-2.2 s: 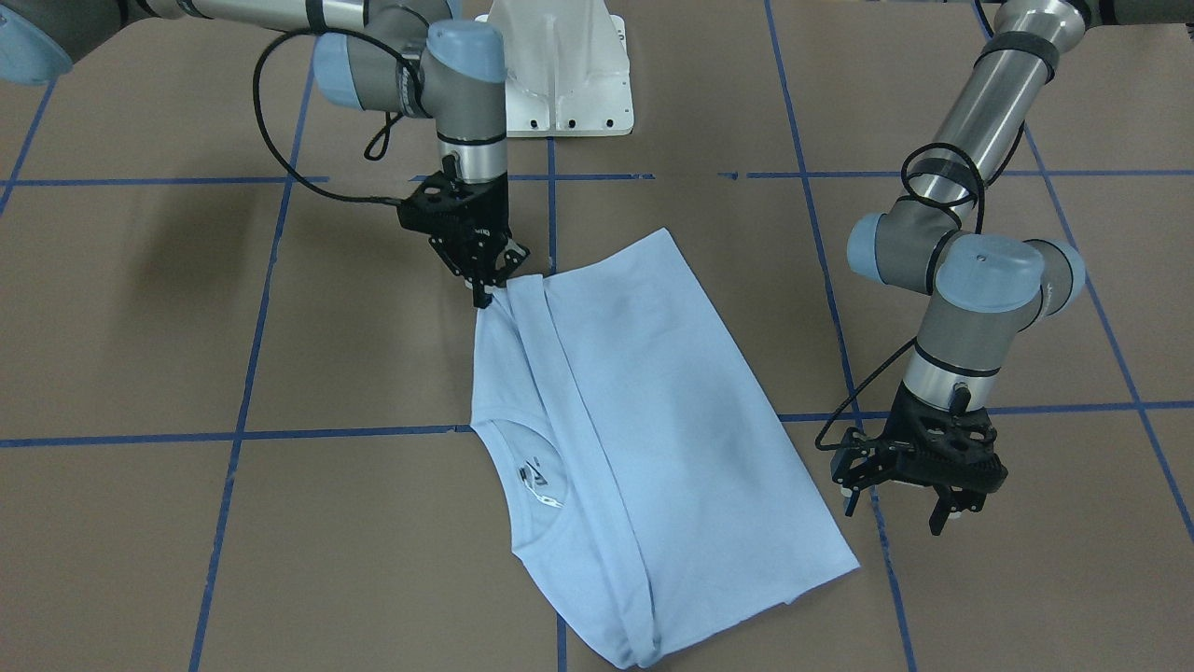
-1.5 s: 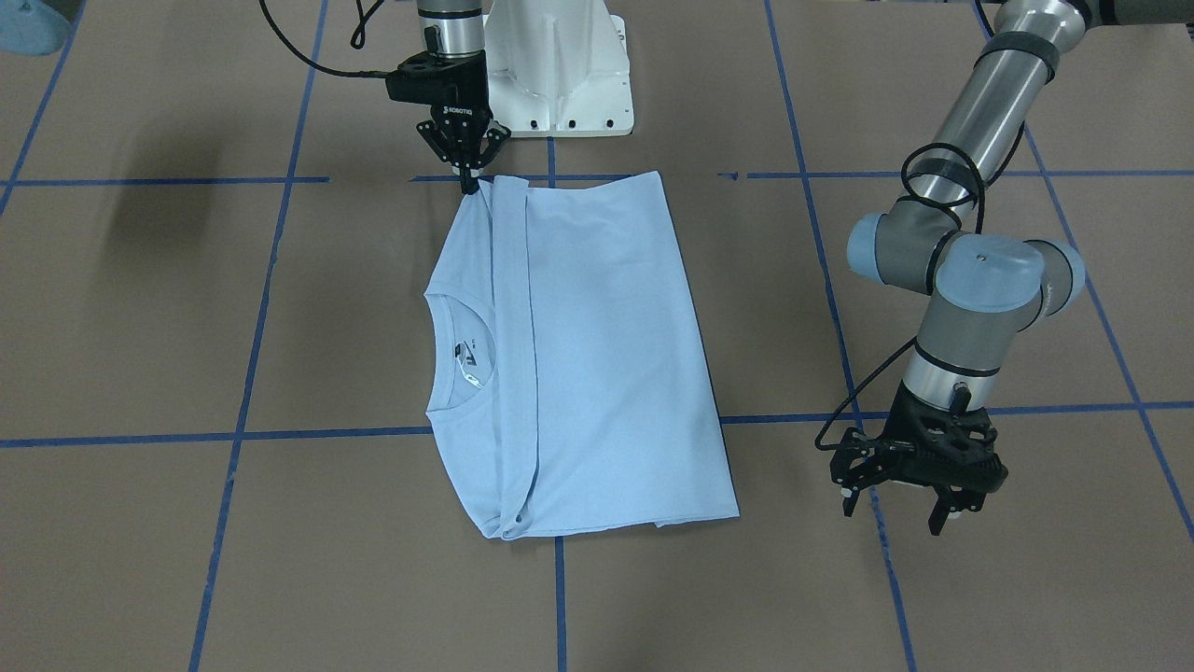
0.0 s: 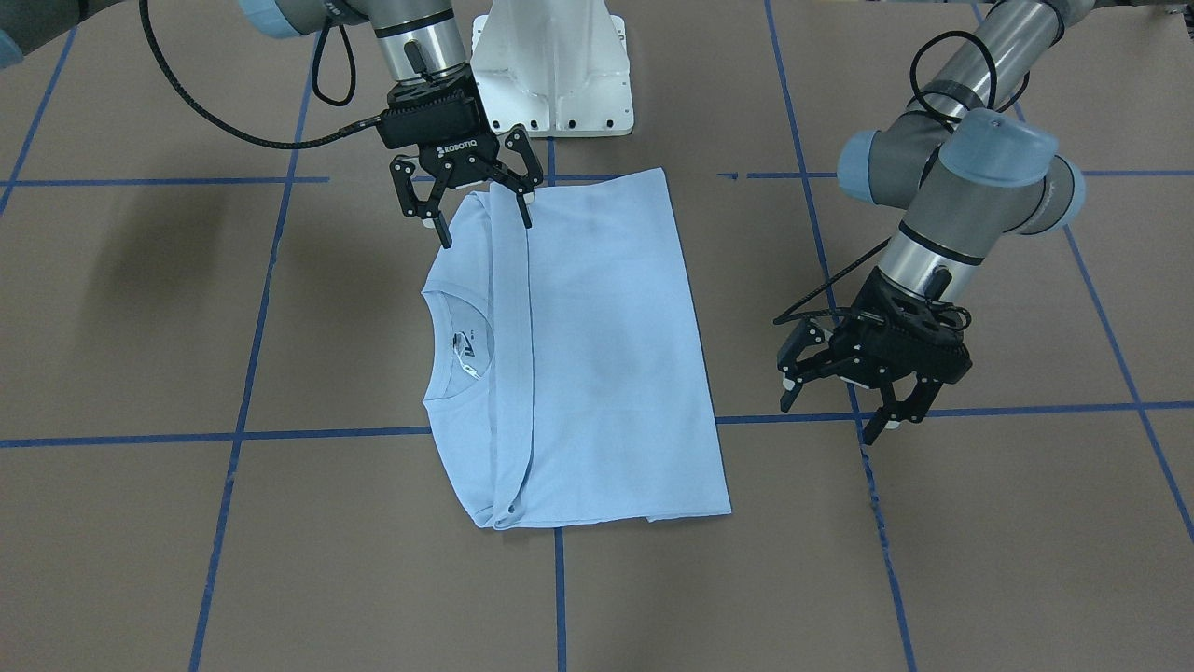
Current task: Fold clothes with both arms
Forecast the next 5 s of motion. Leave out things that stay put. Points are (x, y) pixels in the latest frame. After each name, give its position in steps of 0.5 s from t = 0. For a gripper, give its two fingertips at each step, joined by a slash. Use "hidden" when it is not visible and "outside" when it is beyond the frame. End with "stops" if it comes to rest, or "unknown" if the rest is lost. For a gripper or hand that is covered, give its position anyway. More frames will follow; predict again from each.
robot's left gripper: (863, 439)/(787, 409) (882, 399)/(811, 366) (902, 385)/(832, 350) stops
robot's right gripper: (526, 229)/(452, 247) (503, 247)/(431, 263) (525, 226)/(466, 241) (549, 207)/(503, 224) (536, 195)/(501, 209) (523, 192)/(493, 203) (514, 194)/(499, 200) (511, 192)/(506, 194) stops

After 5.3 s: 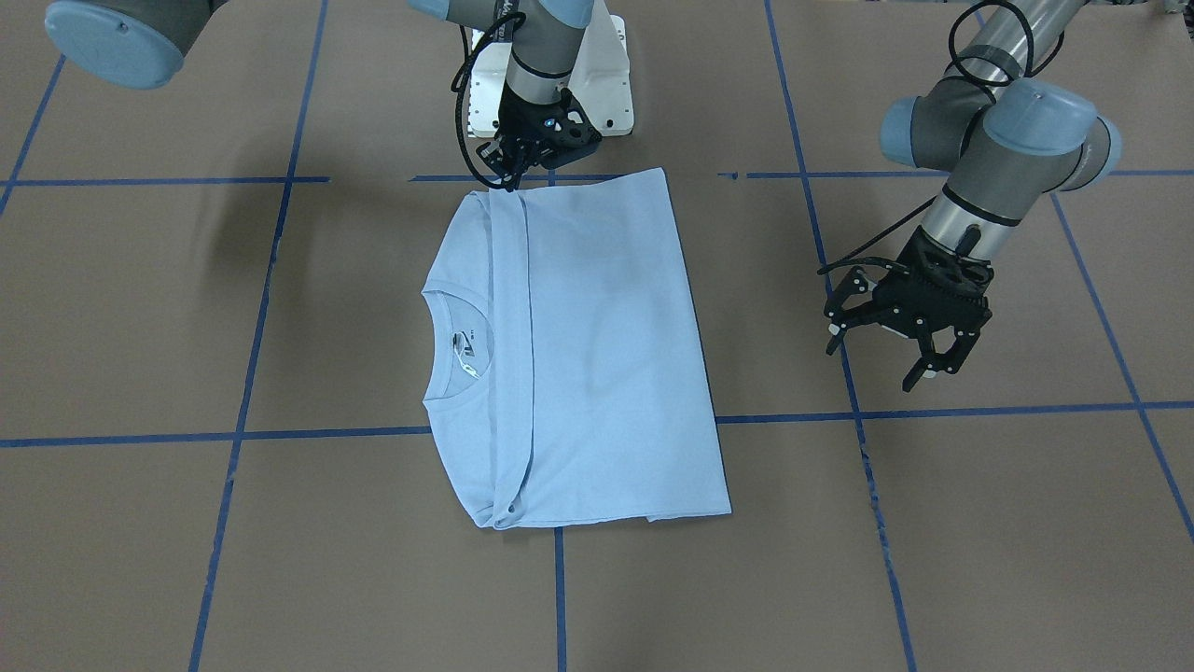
robot's right gripper: (510, 188)/(509, 189) (487, 179)/(485, 180) (466, 166)/(464, 166) (484, 176)/(465, 177) (503, 183)/(445, 189) (492, 195)/(435, 205) (483, 210)/(427, 218) (467, 220)/(410, 225) (436, 234)/(376, 236) (443, 253)/(378, 254) (493, 316)/(426, 319)

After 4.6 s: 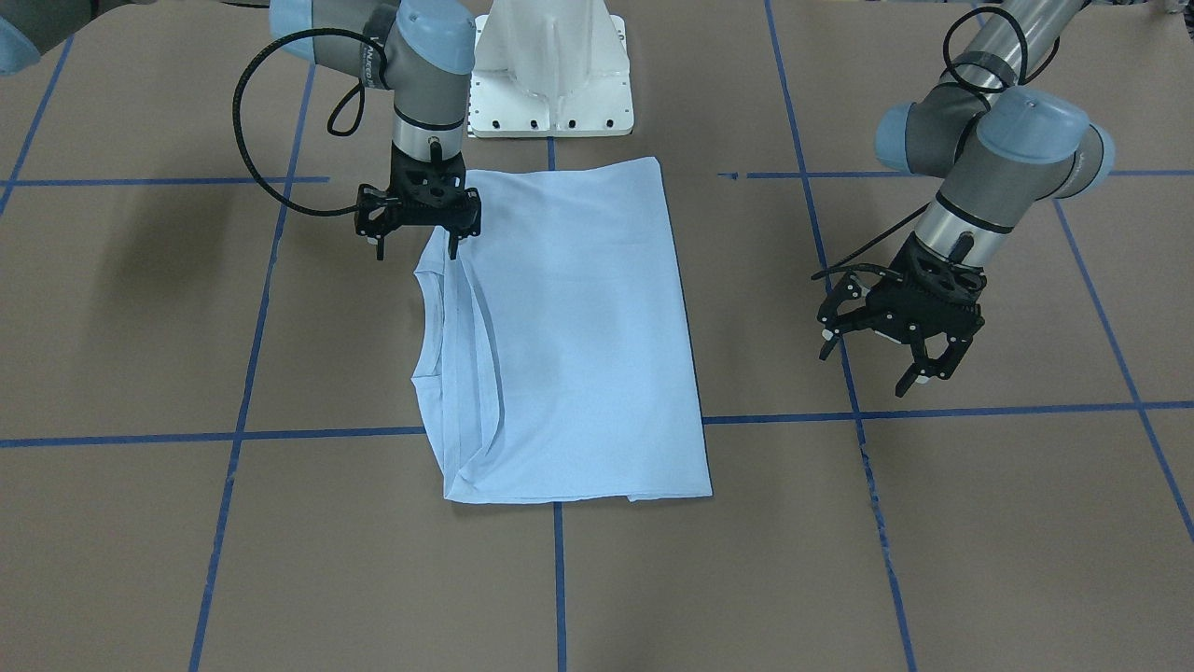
robot's left gripper: (893, 392)/(825, 358) (892, 391)/(823, 358) (893, 392)/(824, 360) (893, 392)/(824, 360) (892, 391)/(823, 359) (892, 391)/(823, 359) (892, 391)/(824, 359) (892, 391)/(823, 359) (885, 382)/(815, 351) (823, 324)/(759, 295) (725, 230)/(674, 212)
robot's right gripper: (449, 257)/(383, 258) (498, 325)/(431, 328) (499, 346)/(434, 349) (498, 346)/(432, 350) (497, 347)/(431, 350) (496, 347)/(431, 350) (483, 348)/(418, 351) (443, 355)/(377, 357) (426, 335)/(354, 340) (439, 278)/(368, 284) (417, 241)/(363, 242)

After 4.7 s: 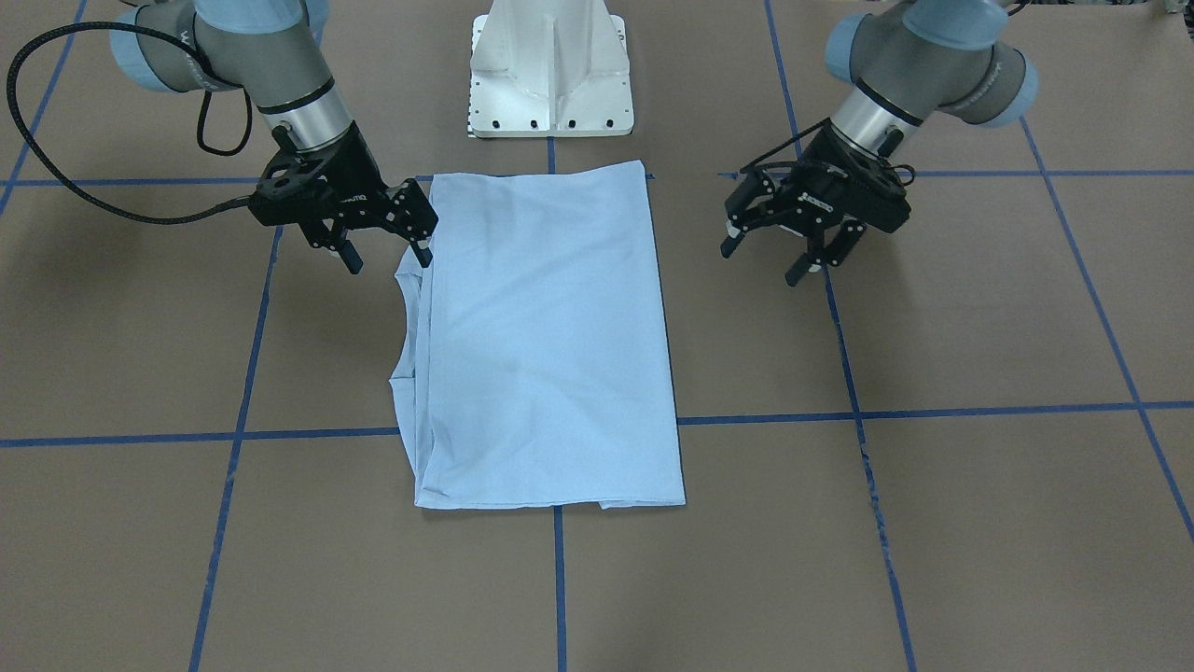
robot's left gripper: (784, 282)/(724, 255) (694, 212)/(651, 202) (661, 195)/(631, 194) (654, 186)/(623, 185) (648, 178)/(617, 178) (640, 176)/(618, 176) (632, 175)/(617, 175) (619, 173)/(618, 173) stops
robot's right gripper: (426, 264)/(362, 270) (423, 228)/(374, 227) (431, 223)/(385, 217) (438, 217)/(392, 213) (443, 213)/(398, 209) (448, 210)/(402, 207) (454, 209)/(409, 205) (482, 201)/(448, 191) (480, 204)/(450, 191) (477, 199)/(445, 183) (479, 193)/(447, 177)

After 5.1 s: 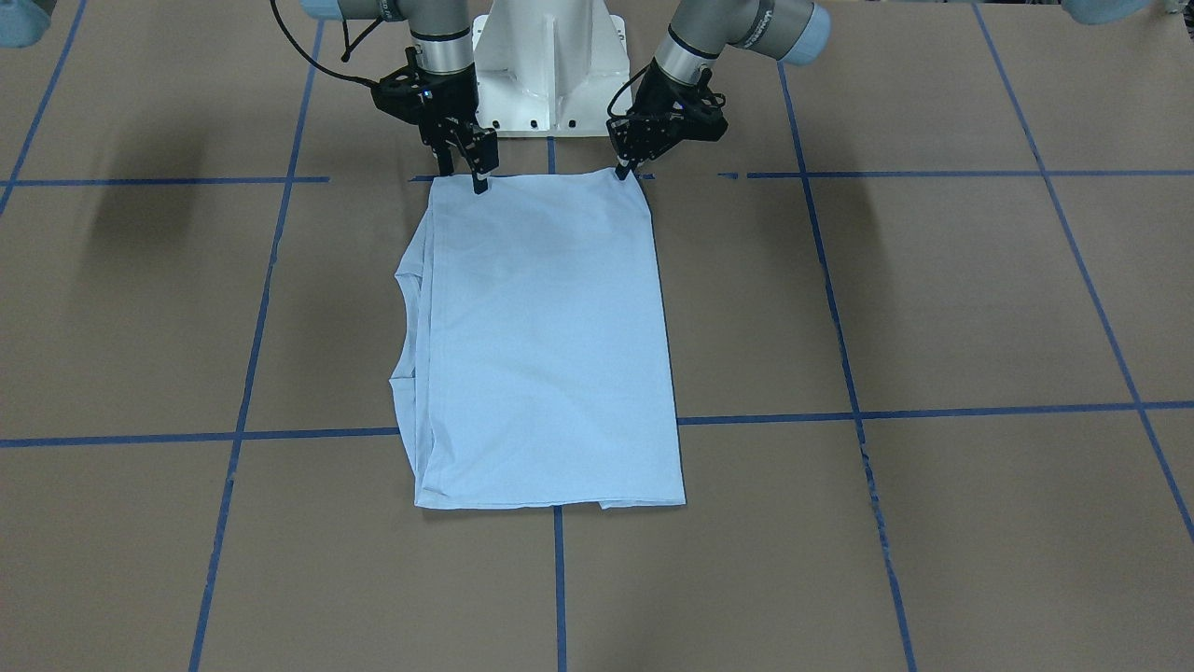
light blue T-shirt: (539, 342) (539, 342) (539, 342) (541, 324) (545, 289) (547, 266) (549, 259) (550, 287) (551, 315) (553, 330) (553, 330)
robot's left gripper: (621, 178)/(620, 178) (620, 177)/(619, 177) (619, 176)/(618, 176) (619, 175)/(617, 175) (612, 130)/(611, 130) (615, 51)/(614, 50) (637, 133)/(635, 133) (672, 253)/(670, 253) (673, 327)/(672, 327) (678, 350)/(675, 351) (688, 342)/(655, 340)
robot's right gripper: (481, 193)/(449, 177) (489, 199)/(458, 184) (493, 202)/(470, 190) (484, 199)/(482, 198) (489, 171)/(487, 170) (474, 98)/(473, 97) (485, 161)/(483, 160) (490, 264)/(488, 263) (505, 362)/(503, 361) (503, 377)/(500, 375) (522, 376)/(490, 363)

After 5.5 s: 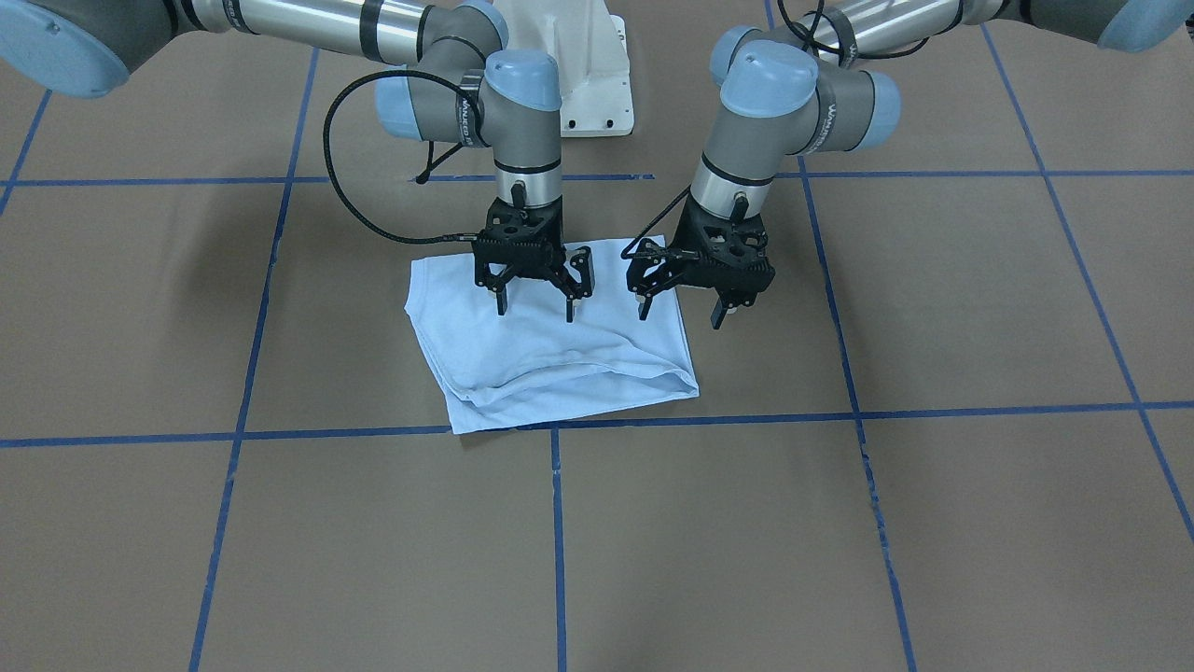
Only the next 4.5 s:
robot's left gripper: (711, 325)/(645, 316) (712, 324)/(646, 315) (712, 324)/(646, 316) (716, 347)/(652, 344) (706, 358)/(643, 355) (700, 366)/(637, 365) (751, 410)/(686, 414) (776, 425)/(708, 429) (791, 400)/(718, 395) (881, 341)/(800, 329)
robot's right gripper: (566, 322)/(504, 316) (515, 388)/(451, 376) (449, 452)/(379, 437) (451, 461)/(378, 451) (453, 460)/(380, 450) (453, 459)/(380, 450) (451, 459)/(379, 449) (451, 457)/(379, 447) (419, 451)/(343, 447) (251, 410)/(161, 417)

